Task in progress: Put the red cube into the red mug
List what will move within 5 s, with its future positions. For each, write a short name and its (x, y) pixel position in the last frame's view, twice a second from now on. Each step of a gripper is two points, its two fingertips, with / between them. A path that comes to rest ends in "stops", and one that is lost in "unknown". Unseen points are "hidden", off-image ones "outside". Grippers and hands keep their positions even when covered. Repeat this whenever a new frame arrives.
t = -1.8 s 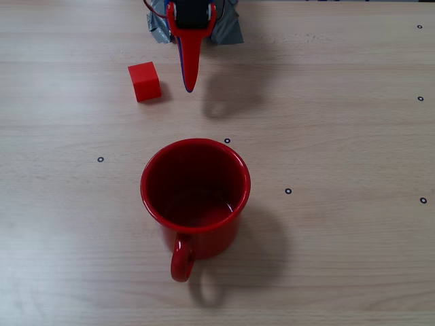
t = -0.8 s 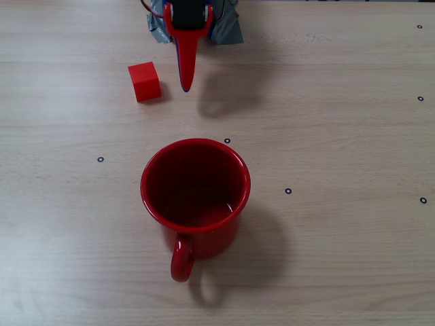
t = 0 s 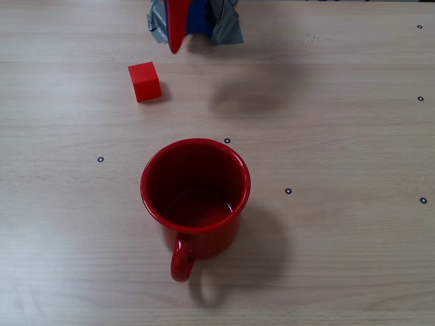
red and blue gripper: (174, 52)/(174, 52) (146, 19)/(147, 17) (134, 9)/(136, 4) (130, 10)/(132, 2) (129, 14)/(130, 1) (144, 37)/(135, 5) (152, 58)/(138, 20) (150, 77)/(139, 41) (149, 93)/(140, 58) (152, 106)/(143, 70) (154, 109)/(145, 76)

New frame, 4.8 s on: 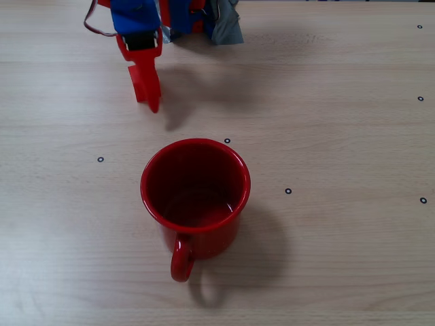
red cube: (145, 82) (145, 81) (144, 77) (135, 51) (121, 14) (122, 3) (141, 17) (172, 59) (186, 121) (197, 173) (196, 184)
red and blue gripper: (155, 111)/(145, 75) (151, 105)/(145, 76) (147, 96)/(144, 74) (137, 73)/(135, 51) (118, 34)/(120, 13) (116, 24)/(121, 2) (136, 43)/(140, 17) (169, 94)/(171, 62) (184, 153)/(185, 121) (196, 199)/(196, 168) (197, 197)/(196, 167)

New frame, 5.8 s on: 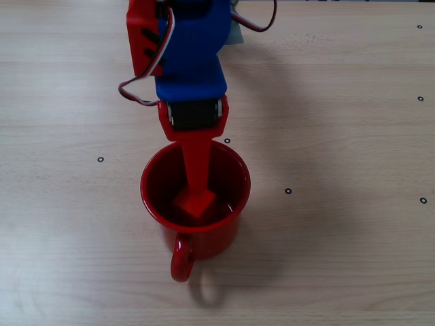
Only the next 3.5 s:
red and blue gripper: (197, 194)/(196, 164) (180, 137)/(181, 111) (160, 41)/(162, 23) (164, 22)/(165, 19) (182, 73)/(181, 75) (185, 80)/(185, 82) (188, 86)/(188, 88) (190, 90)/(190, 92)

